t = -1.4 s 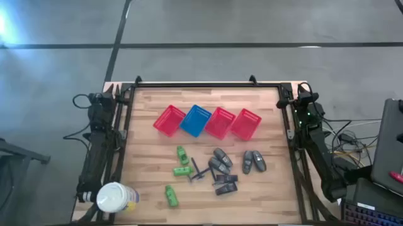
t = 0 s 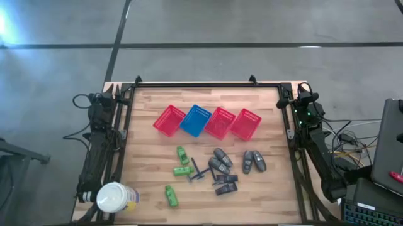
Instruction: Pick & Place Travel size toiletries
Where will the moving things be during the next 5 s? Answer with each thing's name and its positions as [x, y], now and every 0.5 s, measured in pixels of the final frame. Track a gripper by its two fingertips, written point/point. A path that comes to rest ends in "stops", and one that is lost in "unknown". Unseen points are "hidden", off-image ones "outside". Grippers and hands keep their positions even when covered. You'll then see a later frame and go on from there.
robot's right gripper: [283, 88]/[297, 85] [283, 88]/[297, 85] [285, 85]/[287, 91] [282, 82]/[275, 83] [245, 119]/[254, 120] [242, 148]/[253, 145] [258, 170]/[271, 166] [264, 175]/[278, 171] [264, 173]/[278, 169] [262, 173]/[276, 170] [257, 174]/[270, 169]

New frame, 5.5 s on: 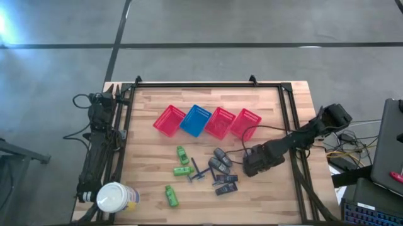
gray deodorant bottle: hidden [259, 161] [260, 161] [261, 158] [258, 139] [249, 125] [243, 124] stops
robot's right gripper: [254, 171]/[267, 165] [253, 167]/[265, 161] [256, 165]/[263, 162] [257, 162]/[264, 160] [252, 139]/[259, 140] [242, 126]/[249, 128] [237, 125]/[244, 128] [238, 124]/[246, 129] [240, 128]/[253, 133] [239, 152]/[254, 155] [241, 155]/[254, 158]

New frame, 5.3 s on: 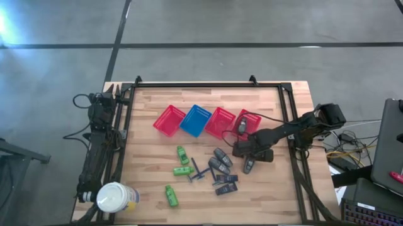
gray deodorant bottle: [249, 163] [252, 146] [255, 130] [254, 122] [249, 126] stops
gray deodorant bottle: [223, 157] [223, 157] [223, 157] [223, 157] [223, 157] [223, 157] [223, 157] [223, 157] [223, 157] [227, 154] [234, 142]
robot's right gripper: [243, 158]/[254, 160] [243, 155]/[250, 157] [251, 123]/[258, 126] [251, 116]/[258, 119] [245, 122]/[255, 125] [236, 126]/[248, 126] [221, 148]/[230, 141] [217, 155]/[226, 148] [217, 159]/[226, 151] [220, 159]/[225, 154] [239, 128]/[248, 129]

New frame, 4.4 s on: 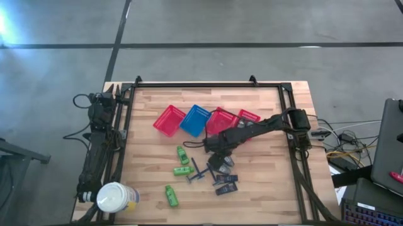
gray deodorant bottle: [225, 157] [232, 145] [239, 132] [244, 124] stops
robot's left gripper: [114, 85]/[118, 86] [114, 85]/[118, 86] [114, 85]/[118, 86] [113, 85]/[117, 86] [116, 86]/[117, 84] [144, 88]/[145, 88] [177, 126]/[178, 128] [172, 129]/[175, 129] [175, 151]/[178, 150] [178, 157]/[187, 155] [176, 156]/[185, 153]
robot's right gripper: [220, 159]/[225, 153] [235, 136]/[243, 134] [241, 124]/[249, 126] [242, 119]/[252, 123] [238, 117]/[250, 118] [238, 117]/[248, 117] [237, 118]/[246, 118] [241, 126]/[251, 123] [249, 125]/[262, 119] stops

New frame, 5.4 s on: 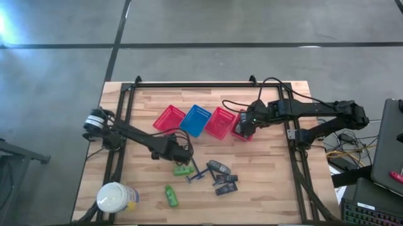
small green bottle: [180, 155] [171, 121] [166, 121] [166, 123] [166, 123] [166, 123] [166, 123] [166, 123] hidden [164, 122] [164, 122]
small green bottle: [183, 171] [183, 171] [183, 171] [183, 171] [183, 171] [184, 170] [185, 168] [183, 166] hidden [169, 126] [169, 126]
robot's left gripper: [175, 153]/[180, 152] [168, 117]/[172, 119] [164, 116]/[169, 120] [171, 117]/[177, 123] [182, 172]/[182, 182] [182, 167]/[185, 178] [180, 167]/[181, 177] [180, 169]/[181, 174] [166, 126]/[170, 129] [164, 122]/[168, 125] [165, 120]/[172, 125]

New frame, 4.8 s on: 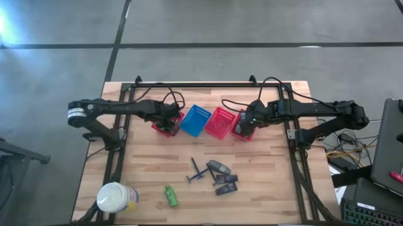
small green bottle: [171, 196] [171, 196] [171, 196] hidden hidden hidden [165, 132] [166, 127] [168, 122] stops
robot's left gripper: [163, 123]/[170, 127] [170, 130]/[175, 137] [160, 174]/[169, 175] [167, 196]/[176, 196] [166, 195]/[175, 194] [170, 191]/[175, 191] [166, 153]/[171, 155] [164, 112]/[169, 115] [165, 114]/[170, 119] [174, 111]/[179, 118] [181, 134]/[185, 142]
robot's right gripper: [245, 125]/[257, 118] [245, 125]/[258, 119] [246, 127]/[258, 120] [246, 128]/[258, 120] [246, 128]/[258, 120] [245, 128]/[257, 120] [246, 128]/[257, 120] [244, 129]/[256, 122] [244, 128]/[256, 122] [244, 128]/[256, 122] [244, 135]/[255, 127]

